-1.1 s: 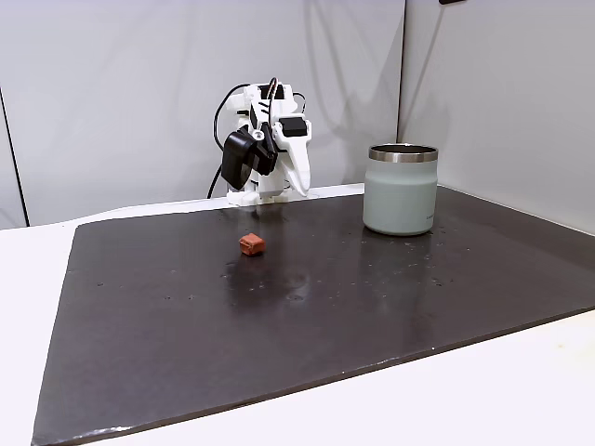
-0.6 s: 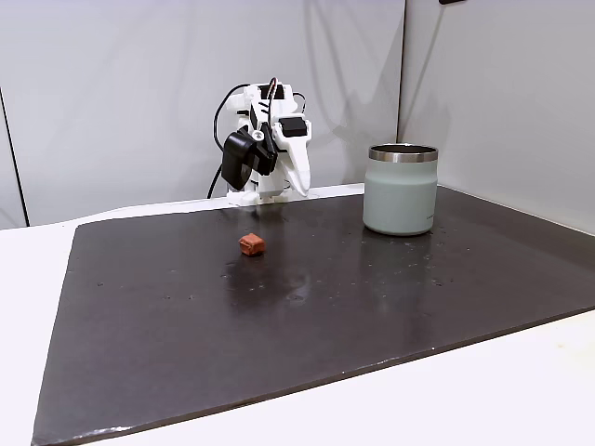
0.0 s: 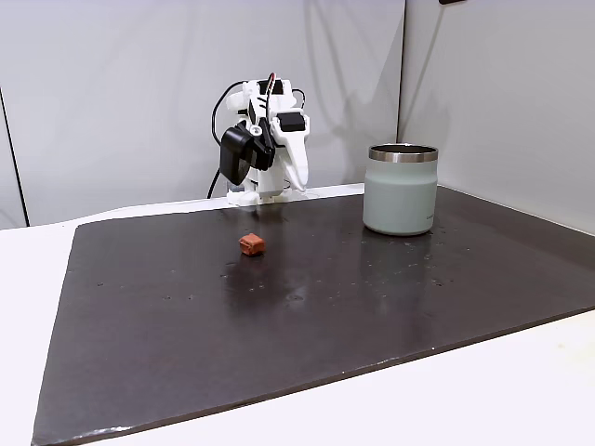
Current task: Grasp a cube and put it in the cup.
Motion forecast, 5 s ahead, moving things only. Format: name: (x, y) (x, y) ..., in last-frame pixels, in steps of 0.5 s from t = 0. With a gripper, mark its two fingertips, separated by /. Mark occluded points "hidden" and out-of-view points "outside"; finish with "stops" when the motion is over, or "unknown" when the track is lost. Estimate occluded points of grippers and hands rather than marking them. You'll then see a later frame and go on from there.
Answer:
gripper: (302, 192)/(302, 192) (294, 157)/(294, 157) (259, 146)/(259, 146) (247, 174)/(247, 174) (248, 188)/(248, 188) (248, 196)/(248, 196) (252, 201)/(266, 205) (249, 209)/(274, 219) (242, 227)/(266, 239) (239, 242)/(262, 255) (239, 250)/(259, 261)

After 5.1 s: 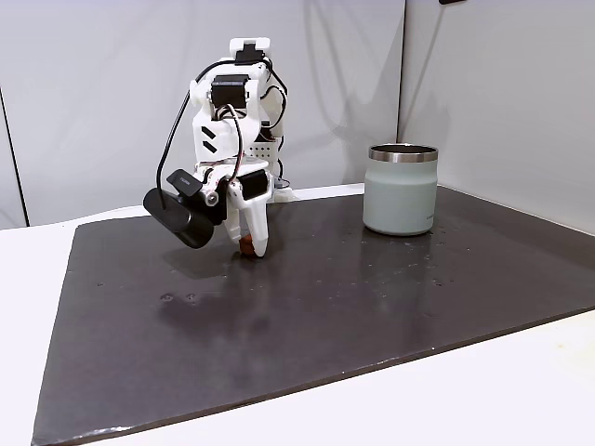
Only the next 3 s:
small red-brown cube: (252, 244) (246, 242) (256, 196) (263, 140) (326, 125) (391, 116) (403, 127)
gripper: (239, 250)/(258, 261) (239, 249)/(248, 255) (249, 209)/(257, 212) (257, 148)/(265, 148) (303, 129)/(313, 126) (386, 125)/(399, 121) (398, 137)/(410, 135)

